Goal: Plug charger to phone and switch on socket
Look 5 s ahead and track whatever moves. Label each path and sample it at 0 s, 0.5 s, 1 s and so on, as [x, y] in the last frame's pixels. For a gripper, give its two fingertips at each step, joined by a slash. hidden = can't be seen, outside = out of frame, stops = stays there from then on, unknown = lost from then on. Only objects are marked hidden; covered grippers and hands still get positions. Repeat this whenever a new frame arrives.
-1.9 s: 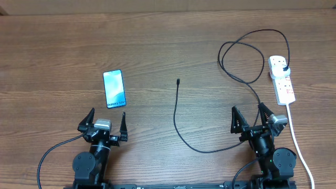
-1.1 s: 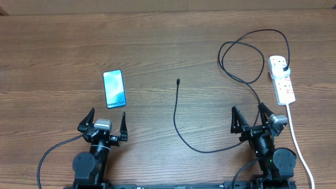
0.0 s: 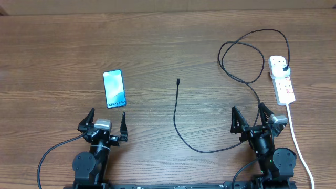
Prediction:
robot's left gripper: [95, 110]/[123, 113] [95, 110]/[123, 113] [95, 110]/[123, 113] [95, 110]/[123, 113] [95, 110]/[123, 113] [94, 110]/[123, 112] [90, 98]/[120, 102] [90, 73]/[121, 74] [102, 75]/[128, 73] [101, 79]/[125, 78] [99, 85]/[122, 83]

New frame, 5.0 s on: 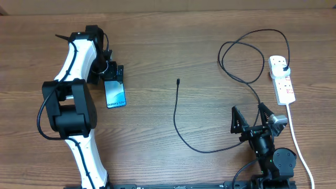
blue-screen smartphone: [114, 89] [114, 89] [114, 89] [124, 93] [127, 94] stops
robot's left gripper: [99, 85]/[122, 83] [103, 86]/[126, 84] [105, 88]/[125, 86] [115, 94]/[134, 92] [118, 95]/[138, 95] [117, 95]/[138, 97] [119, 96]/[139, 95] [120, 96]/[139, 94] stops

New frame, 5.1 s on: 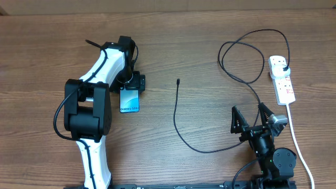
blue-screen smartphone: [129, 93] [129, 93] [132, 92] [137, 90] [151, 87] stops
robot's left gripper: [119, 93]/[140, 92] [120, 92]/[139, 92] [121, 92]/[139, 91] [127, 90]/[145, 88] [147, 84]/[161, 77] [137, 82]/[155, 77] [143, 79]/[165, 80] [141, 80]/[163, 82] [141, 83]/[163, 85] [142, 86]/[164, 88] [144, 87]/[164, 88]

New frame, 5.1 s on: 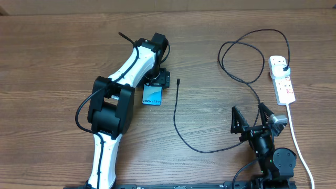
blue-screen smartphone: [153, 87] [153, 87] [154, 82] [155, 78] [161, 81] [166, 82] [164, 80] [159, 76] [154, 71] [151, 65] [151, 63]
robot's left gripper: [144, 87]/[163, 88] [145, 87]/[163, 88] [145, 85]/[164, 85] [146, 75]/[166, 76] [152, 78]/[170, 77] [160, 80]/[176, 78] [159, 80]/[176, 76] [157, 80]/[173, 74] [150, 76]/[162, 63] [146, 71]/[153, 53] [148, 70]/[154, 52]

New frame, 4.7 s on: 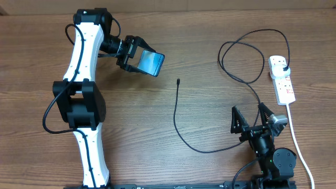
blue-screen smartphone: [151, 63] [151, 62] [151, 62] [151, 62] [154, 59] [154, 60] [148, 69] [149, 76] [150, 78] [156, 79] [161, 80]
robot's left gripper: [147, 70]/[154, 53] [148, 70]/[154, 52] [148, 70]/[154, 52] [148, 70]/[154, 52] [151, 67]/[156, 49] [153, 66]/[157, 47] [143, 77]/[151, 62] [140, 82]/[151, 70] [141, 81]/[153, 69] [146, 83]/[157, 70] [155, 85]/[166, 72]
robot's right gripper: [235, 108]/[260, 104] [235, 108]/[260, 104] [235, 108]/[260, 104] [235, 108]/[260, 104] [235, 108]/[260, 104] [235, 108]/[260, 104] [234, 108]/[259, 104] [225, 112]/[245, 106] [223, 90]/[242, 92] [196, 79]/[209, 86] [177, 81]/[184, 88]

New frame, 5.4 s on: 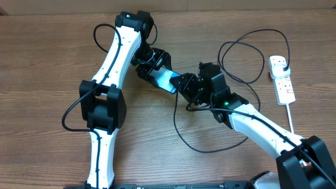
blue-screen smartphone: [166, 80] [166, 80] [166, 80] [167, 80] [175, 75] [187, 65] [195, 51] [190, 44] [189, 43] stops
robot's left gripper: [160, 85]/[170, 71] [160, 85]/[170, 71] [160, 86]/[171, 70] [158, 88]/[173, 68] [151, 79]/[170, 62] [171, 58]/[181, 41] [175, 45]/[182, 25] [185, 39]/[191, 21] [186, 35]/[190, 26] [188, 34]/[191, 29] [190, 33]/[191, 31]
robot's right gripper: [172, 80]/[178, 86] [171, 79]/[174, 83] [171, 80]/[172, 80] [172, 81]/[172, 81] [180, 82]/[180, 82] [198, 65]/[198, 65] [203, 50]/[203, 50] [195, 45]/[195, 45] stops

